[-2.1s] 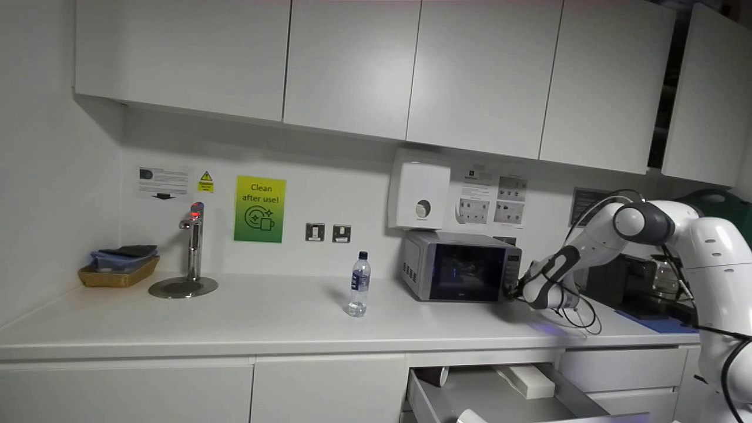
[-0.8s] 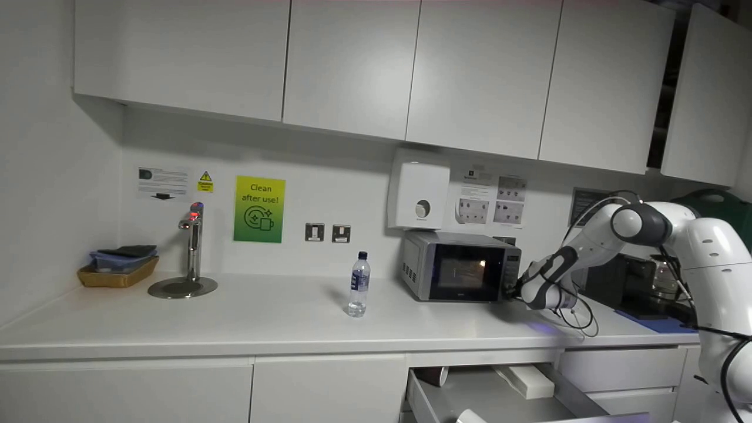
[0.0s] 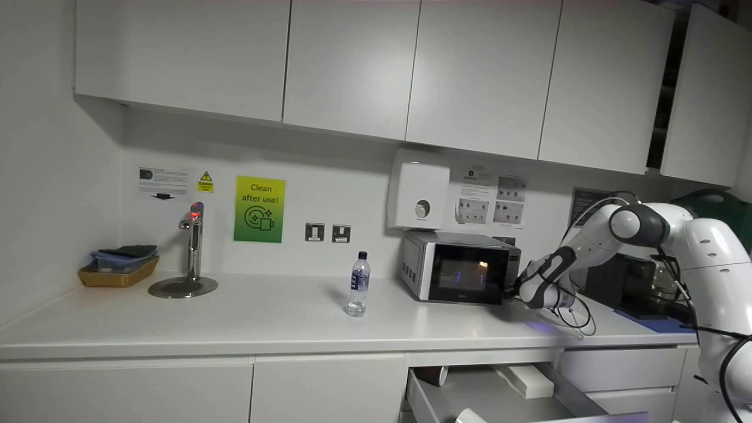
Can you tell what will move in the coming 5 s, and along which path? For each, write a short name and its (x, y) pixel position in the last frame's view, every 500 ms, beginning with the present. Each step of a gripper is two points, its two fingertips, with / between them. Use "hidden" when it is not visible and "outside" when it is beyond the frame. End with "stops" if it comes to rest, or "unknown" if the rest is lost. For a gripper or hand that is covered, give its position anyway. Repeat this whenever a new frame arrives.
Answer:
gripper: (506, 296)/(506, 296) (506, 297)/(506, 297) (506, 297)/(506, 297) (507, 296)/(507, 296) (509, 293)/(508, 293) (515, 292)/(514, 292) (524, 295)/(524, 295) (529, 291)/(529, 291) (537, 285)/(537, 285) (533, 268)/(533, 268) (520, 248)/(520, 249)

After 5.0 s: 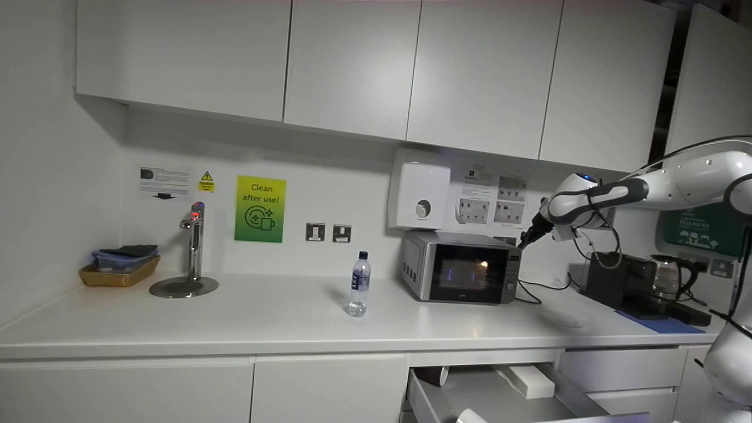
gripper: (520, 248)/(520, 249) (509, 239)/(509, 239) (508, 241)/(508, 241) (508, 241)/(508, 241) (508, 242)/(507, 242) (507, 243)/(507, 243) (506, 247)/(506, 247) (504, 249)/(504, 249) (503, 249)/(503, 249) (505, 260)/(505, 260) (505, 255)/(505, 255)

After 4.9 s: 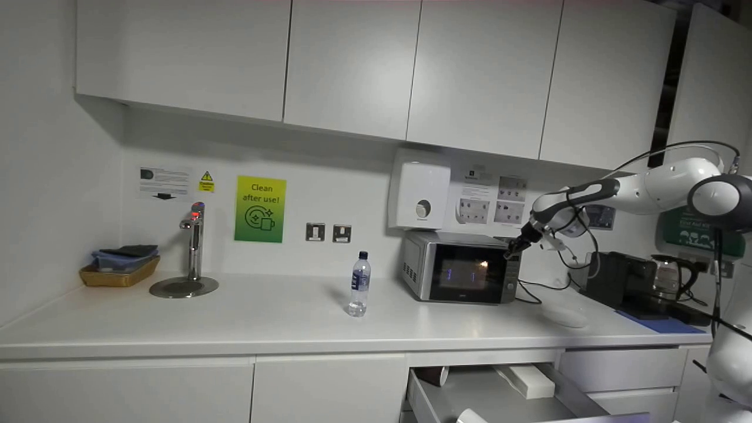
gripper: (506, 258)/(506, 258) (503, 237)/(503, 237) (503, 233)/(502, 233) (503, 233)/(502, 233) (503, 233)/(502, 233) (502, 237)/(501, 237) (499, 244)/(499, 244) stops

